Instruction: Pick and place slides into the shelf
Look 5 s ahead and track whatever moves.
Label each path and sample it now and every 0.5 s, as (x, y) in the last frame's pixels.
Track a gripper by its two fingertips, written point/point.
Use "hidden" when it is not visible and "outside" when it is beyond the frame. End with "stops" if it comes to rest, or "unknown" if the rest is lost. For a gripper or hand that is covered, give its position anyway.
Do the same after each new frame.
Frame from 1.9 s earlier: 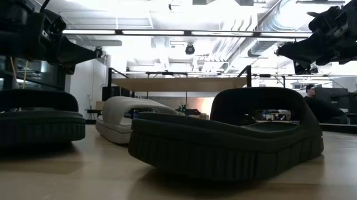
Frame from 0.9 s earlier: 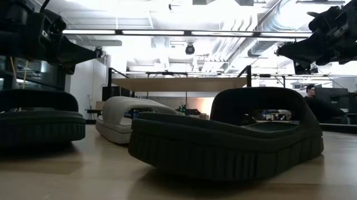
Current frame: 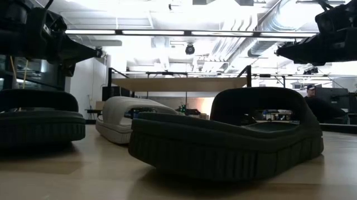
robot's left gripper: (97, 53)/(97, 53) (98, 50)/(98, 50) (98, 46)/(98, 46) (95, 34)/(95, 34) (94, 32)/(94, 32) (95, 32)/(95, 32) (95, 33)/(95, 33) (94, 40)/(94, 40) (94, 40)/(94, 40) (79, 14)/(79, 14) outside
robot's right gripper: (276, 53)/(276, 53) (276, 53)/(276, 53) (276, 48)/(276, 48) (277, 28)/(277, 28) (279, 18)/(279, 18) (266, 23)/(266, 23) (238, 31)/(238, 31) (239, 61)/(239, 61) (249, 60)/(249, 60) (250, 71)/(250, 71) (224, 20)/(224, 20)

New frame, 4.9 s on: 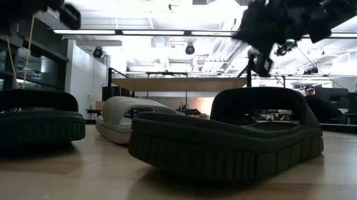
dark green slide sandal: (230, 138) (230, 138) (230, 138) (230, 138) (230, 138) (230, 138) (230, 138) (230, 138) (230, 138) (229, 138) (222, 141)
robot's right gripper: (231, 38)/(231, 39) outside outside outside (240, 24)/(240, 24) (255, 46)/(255, 46) (255, 43)/(254, 64) (267, 54)/(267, 77) (264, 66)/(265, 87) (262, 91)/(262, 110) (268, 89)/(267, 110)

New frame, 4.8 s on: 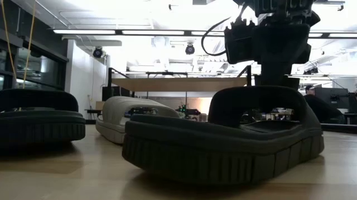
dark green slide sandal: (226, 139) (216, 143) (214, 145) (213, 147) (202, 149) (202, 146) (204, 107) (206, 69) (195, 53) (183, 37) (173, 22)
robot's right gripper: (265, 90)/(265, 110) (263, 87)/(262, 111) (269, 92)/(268, 119) (268, 89)/(266, 112) (263, 101)/(263, 102) (260, 100)/(260, 100) (237, 58)/(237, 58) (239, 26)/(239, 26) outside outside outside

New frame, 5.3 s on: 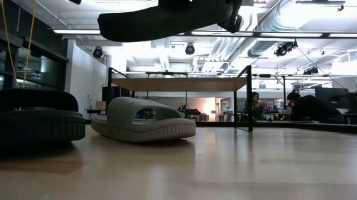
dark green slide sandal: (168, 12) (164, 6) (158, 2) (149, 3) (147, 1) (148, 5) (159, 3) (169, 1) (177, 0) (181, 0) (183, 0)
robot's right gripper: outside outside outside outside outside outside outside/(185, 4) (194, 5)/(194, 14) outside outside outside

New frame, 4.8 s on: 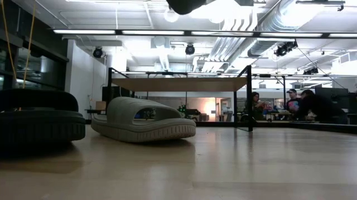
dark green slide sandal: (183, 0) (182, 1) (182, 2) (186, 1) (190, 0) (190, 2) (189, 3) (188, 4) (189, 5) (193, 9) (187, 21)
robot's left gripper: outside outside outside outside outside outside outside (183, 0)/outside (176, 1)/(183, 2) outside outside

